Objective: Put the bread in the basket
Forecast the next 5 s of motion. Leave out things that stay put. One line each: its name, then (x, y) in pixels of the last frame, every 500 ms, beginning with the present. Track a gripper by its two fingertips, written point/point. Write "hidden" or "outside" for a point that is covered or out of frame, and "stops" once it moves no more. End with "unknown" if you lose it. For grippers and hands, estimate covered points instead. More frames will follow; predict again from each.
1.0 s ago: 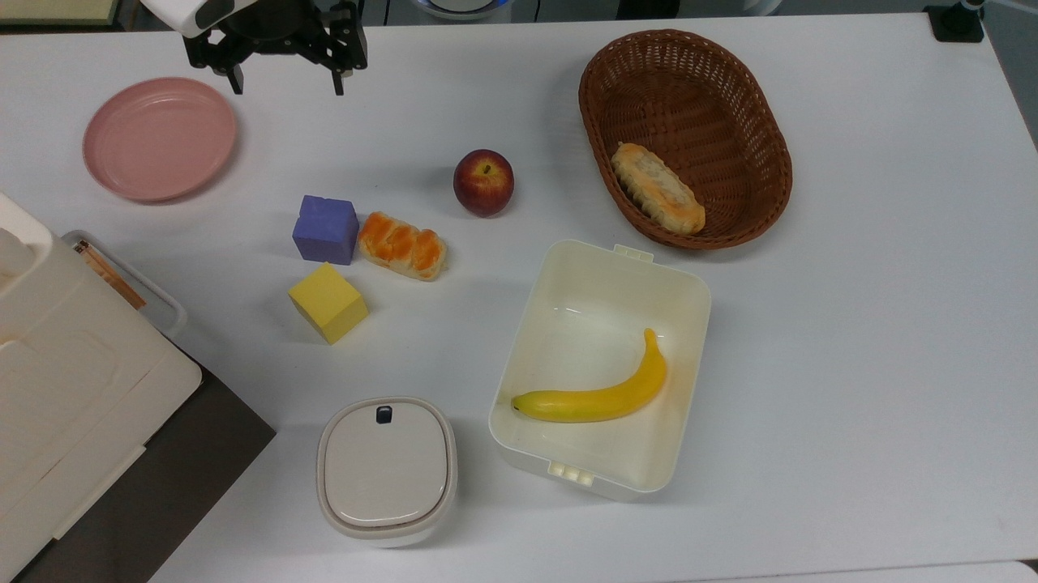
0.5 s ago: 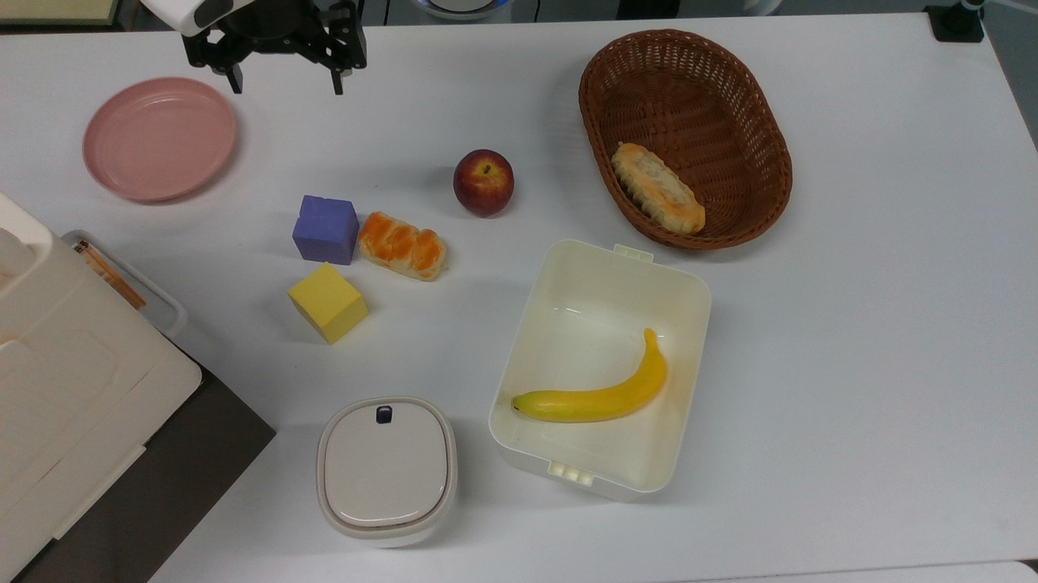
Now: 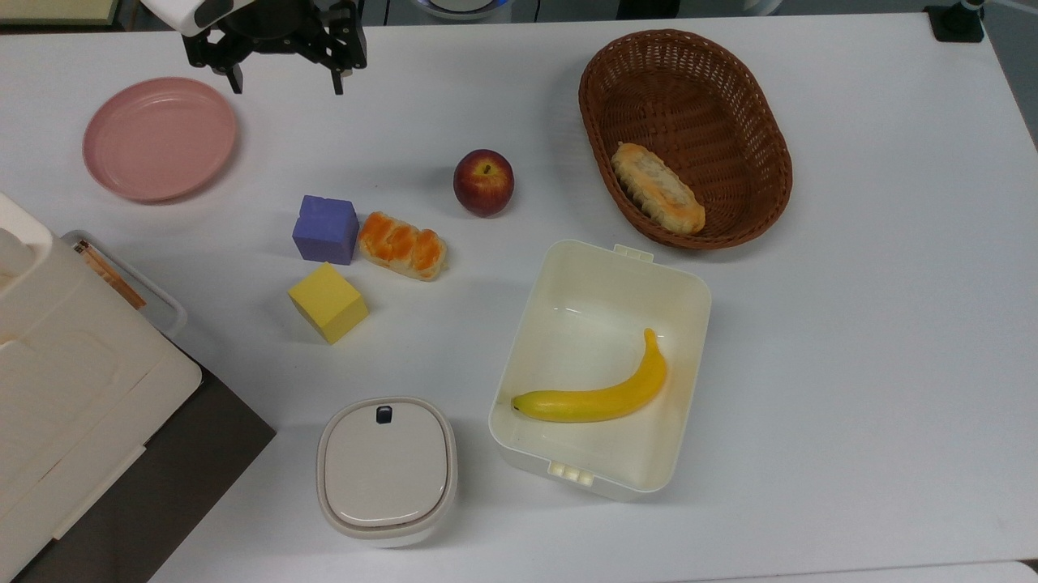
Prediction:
gripper: (248, 86)/(338, 88) (248, 86)/(339, 88) (249, 86)/(339, 88) (249, 86)/(339, 88) (248, 86)/(339, 88) (245, 85)/(336, 87) (245, 85)/(336, 87) (248, 85)/(338, 87) (256, 89)/(345, 90) (322, 132)/(402, 123) (372, 200)/(446, 183)

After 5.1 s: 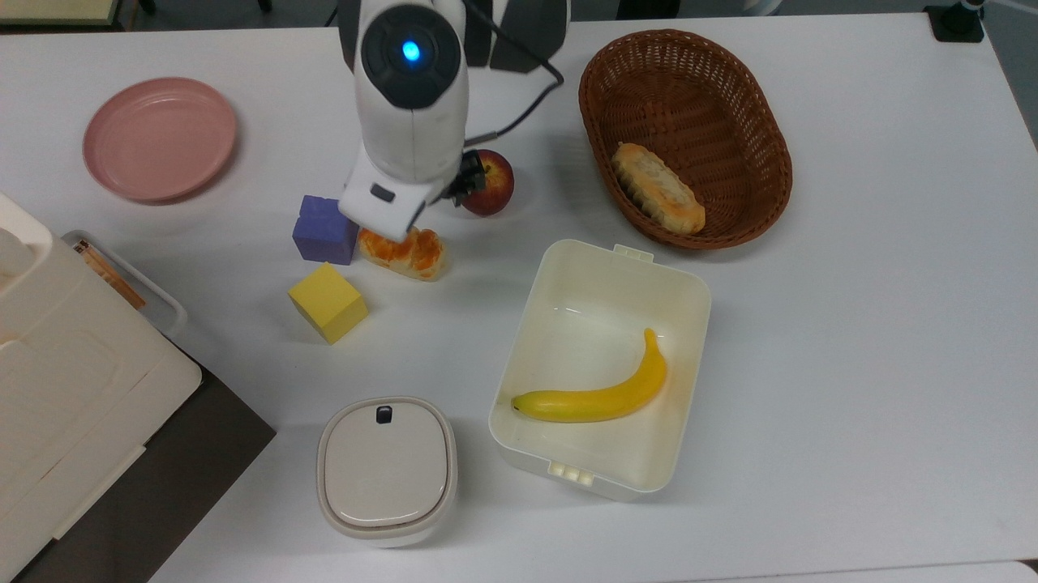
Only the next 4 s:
orange-topped bread roll: (402, 246) (402, 246) (404, 246) (411, 228) (477, 178) (595, 124) (679, 139) (696, 113) (699, 113)
gripper: (381, 217)/(453, 199) (395, 260)/(461, 238) (405, 263)/(443, 249) (412, 246)/(426, 242) (492, 188)/(501, 185) (622, 123)/(629, 120) (633, 114)/(687, 96) (521, 124)/(598, 116) (363, 136)/(446, 141)

